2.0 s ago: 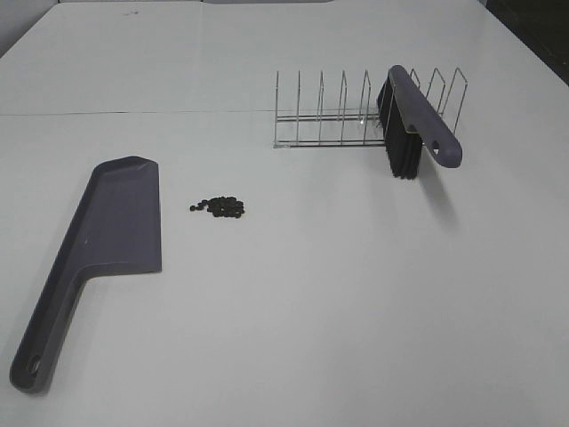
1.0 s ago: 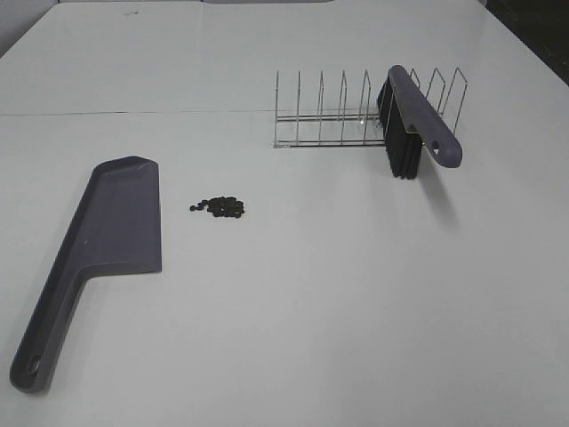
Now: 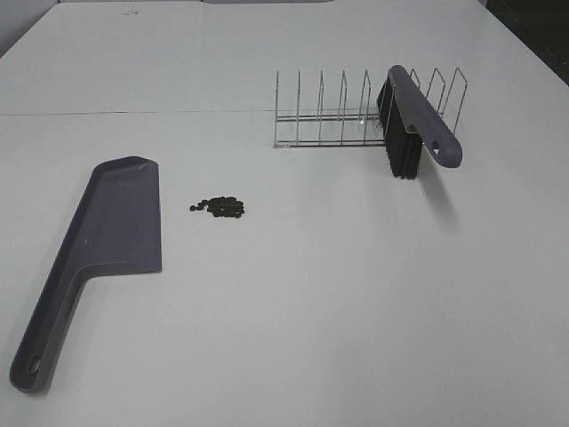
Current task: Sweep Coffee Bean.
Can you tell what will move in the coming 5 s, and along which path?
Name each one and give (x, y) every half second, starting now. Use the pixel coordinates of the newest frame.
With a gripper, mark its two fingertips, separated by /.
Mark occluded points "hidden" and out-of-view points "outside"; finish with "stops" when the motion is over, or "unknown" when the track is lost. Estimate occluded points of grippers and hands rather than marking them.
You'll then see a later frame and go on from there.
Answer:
gray dustpan: (96, 253) (96, 253) (96, 253) (96, 253) (96, 253) (96, 253) (96, 253) (94, 252) (86, 249) (73, 246) (70, 249)
left gripper: outside outside outside outside outside outside (5, 306)/(68, 291) (20, 321)/(85, 307) (30, 304)/(66, 301) (6, 298)/(42, 298) (1, 297)/(36, 299)

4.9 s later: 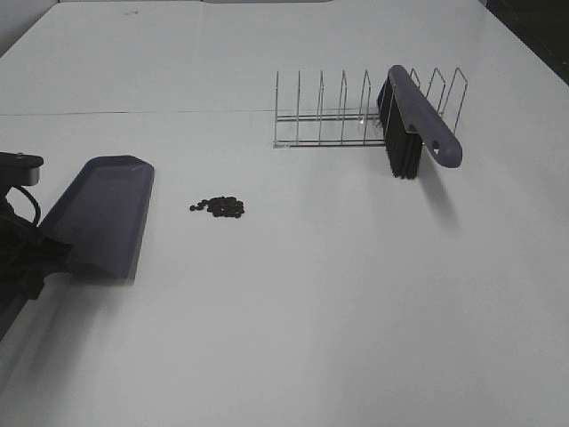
gray dustpan: (69, 249) (71, 250) (72, 252) (73, 252) (74, 252) (71, 251) (64, 248) (61, 245) (74, 245) (96, 244) (116, 244)
gray brush with black bristles: (414, 124) (414, 124) (414, 124) (414, 124) (424, 104) (456, 69) (500, 83) (496, 155) (434, 199) (362, 212) (292, 224)
left gripper: (1, 297)/(36, 299) (2, 297)/(38, 299) (3, 299)/(39, 301) (3, 299)/(40, 301) (4, 299)/(41, 300) (2, 297)/(36, 299) (0, 293)/(23, 296) (0, 290)/(17, 292) (6, 293)/(28, 297) (27, 289)/(55, 296) (46, 287)/(78, 295)
right gripper: outside outside (389, 59)/(456, 47) (397, 97)/(443, 93) (408, 101)/(441, 97) (436, 74)/(466, 66) (485, 91)/(517, 80) (482, 162)/(516, 153) (409, 202)/(440, 193) (335, 214)/(368, 205) (263, 227)/(298, 218)

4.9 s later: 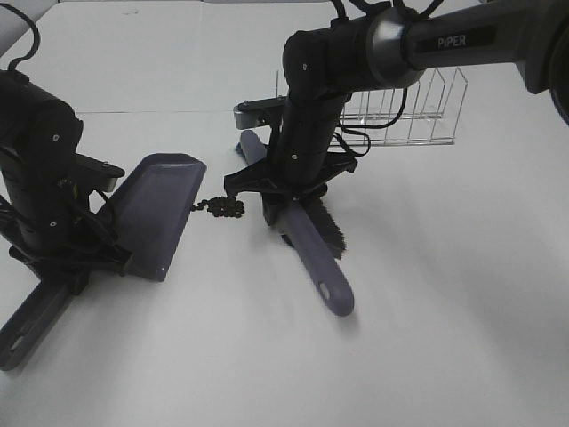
gray dustpan: (116, 244) (117, 246) (116, 246) (116, 246) (116, 246) (116, 246) (116, 246) (116, 246) (118, 246) (120, 246) (143, 222)
gray brush with black bristles: (300, 222) (248, 226) (227, 193) (216, 163) (331, 175) (426, 184) (441, 176) (457, 169) (452, 155) (443, 141) (442, 138)
pile of coffee beans: (220, 207) (204, 210) (160, 224) (120, 237) (117, 236) (116, 236) (116, 236) (116, 236) (116, 235) (117, 235) (137, 215)
left gripper: (45, 286)/(77, 294) (50, 289)/(84, 297) (51, 291)/(86, 298) (52, 292)/(87, 299) (52, 292)/(87, 299) (53, 293)/(87, 299) (53, 293)/(88, 298) (54, 293)/(90, 298) (56, 293)/(92, 298) (58, 293)/(94, 298) (87, 269)/(121, 272)
right gripper: (271, 225)/(306, 216) (221, 229)/(257, 220) (209, 195)/(246, 187) (205, 164)/(243, 157) (313, 177)/(350, 167) (403, 185)/(438, 173) (421, 174)/(454, 164) (438, 164)/(471, 156) (434, 149)/(471, 143) (425, 134)/(467, 130) outside

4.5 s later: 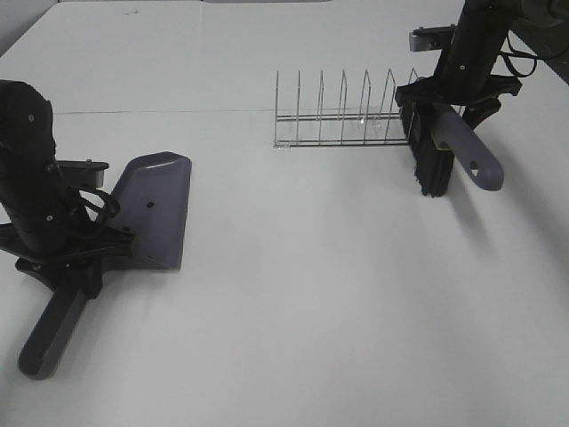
gray dustpan: (120, 246) (144, 221) (169, 196) (168, 199) (167, 199) stops
pile of coffee beans: (117, 235) (139, 214) (160, 193) (160, 199) stops
left gripper: (58, 293)/(94, 298) (89, 267)/(123, 270) (121, 241)/(152, 243) (105, 243)/(158, 243) (72, 241)/(139, 245) (31, 231)/(106, 238) (1, 223)/(83, 233) outside outside outside outside

